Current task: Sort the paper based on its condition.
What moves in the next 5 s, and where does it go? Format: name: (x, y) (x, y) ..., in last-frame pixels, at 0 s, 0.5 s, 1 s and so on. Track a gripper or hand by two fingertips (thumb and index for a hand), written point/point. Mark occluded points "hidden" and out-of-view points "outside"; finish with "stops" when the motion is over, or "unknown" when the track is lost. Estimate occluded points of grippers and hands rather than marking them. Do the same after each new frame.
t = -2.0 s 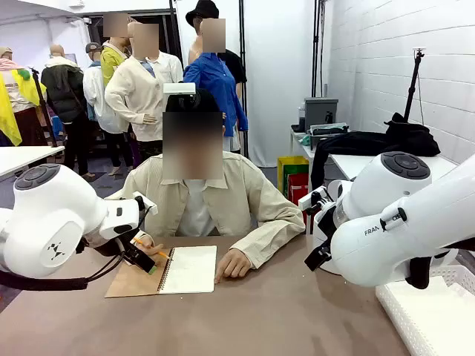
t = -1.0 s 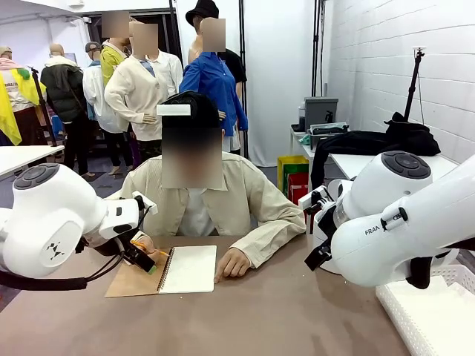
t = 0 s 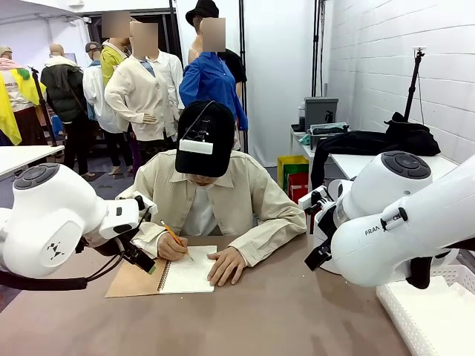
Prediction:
orange pencil: (177, 240) (178, 241) (190, 239) (183, 240) (171, 243) (175, 242) (169, 244) (170, 243) (178, 240) stops
hand on the left: (185, 244)/(186, 251) (186, 245)/(188, 252) (197, 243)/(199, 249) (190, 245)/(191, 252) (180, 247)/(179, 255) (183, 246)/(183, 254) (177, 250)/(176, 257) (178, 249)/(177, 257) (186, 245)/(186, 252) stops
robot's left gripper: (154, 272)/(132, 257) (160, 267)/(139, 252) (134, 249)/(121, 236) (114, 205)/(104, 192) (112, 199)/(100, 186) (103, 183)/(93, 170) (81, 154)/(73, 140) (88, 154)/(80, 139) stops
robot's right gripper: (335, 252)/(310, 269) (320, 256)/(291, 272) (305, 244)/(275, 256) (308, 188)/(278, 197) (310, 181)/(279, 191) (296, 175)/(263, 181) (297, 144)/(261, 147) (311, 128)/(277, 134) stops

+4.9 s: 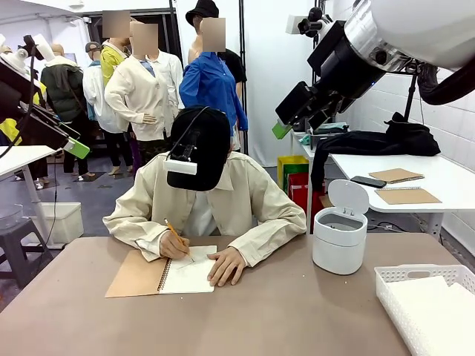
white notebook page: (189, 269) (189, 269) (189, 269) (189, 269) (189, 267) (189, 264) (189, 263) (189, 264) (198, 263) (204, 263) (203, 264)
orange pencil: (180, 240) (177, 240) (161, 254) (148, 267) (151, 266) stops
hand on the left: (188, 245)/(189, 252) (185, 245)/(185, 252) (168, 264)/(164, 273) (155, 282)/(145, 292) (158, 276)/(150, 290) (160, 273)/(151, 289) stops
hand on the right: (207, 257)/(209, 280) (207, 257)/(209, 280) (199, 267)/(202, 287) (194, 275)/(194, 289) (198, 273)/(198, 281) (199, 267)/(203, 276) (202, 257)/(209, 266) (203, 252)/(212, 258) (212, 255)/(221, 260) (217, 257)/(226, 262) (216, 257)/(225, 262)

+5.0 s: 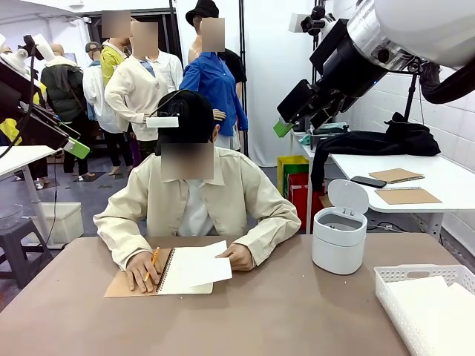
white notebook page: (203, 264) (202, 264) (209, 263) (236, 257) (235, 257) (212, 238) (189, 225) (234, 221) (263, 218) (273, 218) (276, 220)
orange pencil: (152, 266) (152, 266) (151, 266) (151, 265) (151, 265) (165, 232) (154, 225) (139, 235) (136, 239) (141, 239) (146, 239)
hand on the left: (160, 273)/(151, 290) (160, 273)/(151, 290) (159, 274)/(151, 290) (159, 274)/(151, 290) (159, 274)/(151, 290) (177, 221)/(183, 247) (158, 220)/(176, 234) (146, 235)/(156, 247) (144, 240)/(150, 251) (149, 239)/(154, 250) (154, 240)/(157, 250)
hand on the right: (216, 257)/(225, 262) (216, 257)/(225, 262) (221, 256)/(231, 262) (246, 253)/(257, 261) (246, 253)/(256, 261) (230, 237)/(235, 245) (218, 215)/(209, 230) (248, 220)/(237, 232) (262, 221)/(252, 232) (266, 222)/(255, 232) (268, 224)/(256, 232)

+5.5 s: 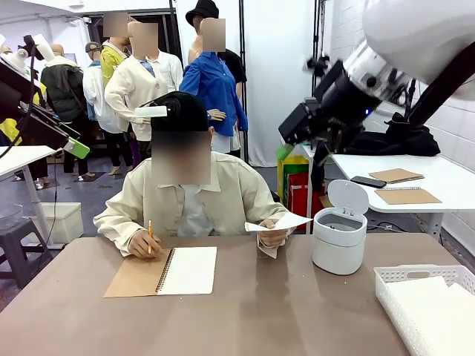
white notebook page: (279, 222) (278, 221) (278, 220) (280, 219) (280, 219) (282, 220) (284, 222) (282, 221) (279, 220) (287, 215) (331, 214)
robot's right gripper: (314, 158)/(279, 154) (314, 191)/(283, 168) (314, 193)/(282, 169) (313, 206)/(289, 174) (315, 221)/(291, 191) (303, 230)/(282, 199) (300, 230)/(280, 200) (291, 225)/(282, 212) (287, 221)/(287, 220) (288, 212)/(288, 211) (325, 197)/(325, 196)

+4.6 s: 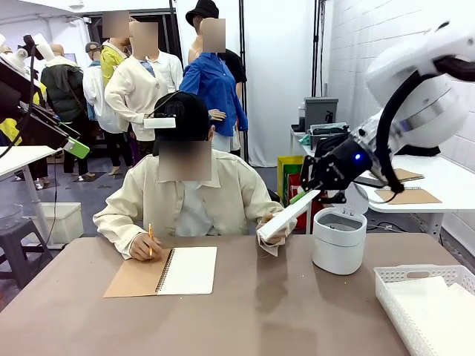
white notebook page: (289, 214) (341, 214) (383, 227) (421, 244) (438, 258) (440, 270) (442, 283) (435, 289) (426, 291) (428, 295) (431, 300)
orange pencil: (151, 242) (149, 244) (148, 245) (147, 245) (147, 245) (146, 245) (146, 245) (142, 246) (137, 246) (140, 247) (148, 246)
hand on the left: (160, 243)/(160, 252) (158, 246)/(158, 255) (157, 247)/(158, 256) (156, 247)/(157, 256) (155, 247)/(156, 256) (155, 247)/(155, 256) (154, 248)/(155, 257) (149, 246)/(151, 258) (144, 245)/(147, 259) (145, 247)/(147, 259) (153, 249)/(154, 259)
hand on the right: (266, 218)/(263, 232) (264, 226)/(261, 237) (262, 234)/(258, 244) (259, 242)/(256, 252) (258, 247)/(254, 256) (257, 249)/(253, 259) (256, 251)/(253, 261) (253, 252)/(251, 263) (247, 256)/(246, 266) (228, 267)/(228, 277) (210, 277)/(212, 286)
robot's right gripper: (291, 207)/(290, 207) (340, 199)/(339, 198) (408, 217)/(408, 217) (438, 236)/(438, 236) (432, 240)/(431, 240) (434, 256)/(434, 256) (440, 271)/(440, 271) (436, 280)/(436, 280) (426, 284)/(425, 284) (436, 294)/(435, 293) (444, 296)/(433, 294)

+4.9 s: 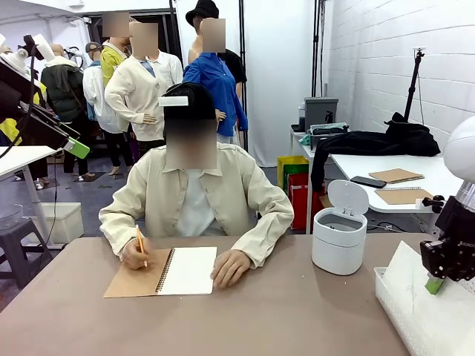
white notebook page: (430, 299) (436, 306) (434, 317) stops
orange pencil: (142, 247) (175, 244) (187, 244) (180, 243) (180, 243) (177, 242) (177, 247) (174, 247) (171, 245) stops
hand on the left: (146, 249)/(147, 260) (183, 248)/(182, 255) (194, 247)/(194, 254) (188, 247)/(189, 254) (188, 246)/(189, 253) (185, 246)/(185, 253) (185, 250)/(185, 257) (182, 251)/(181, 258) (179, 248)/(178, 256) (182, 247)/(181, 254) (181, 245)/(181, 253)
hand on the right: (212, 276)/(215, 286) (202, 280)/(204, 287) stops
robot's right gripper: (440, 295)/(433, 293) outside/(455, 283) outside/(472, 237) outside/(467, 227) outside/(458, 225) (391, 178)/(367, 192) (317, 135)/(302, 147) (287, 119)/(269, 130) (284, 123)/(266, 135) stops

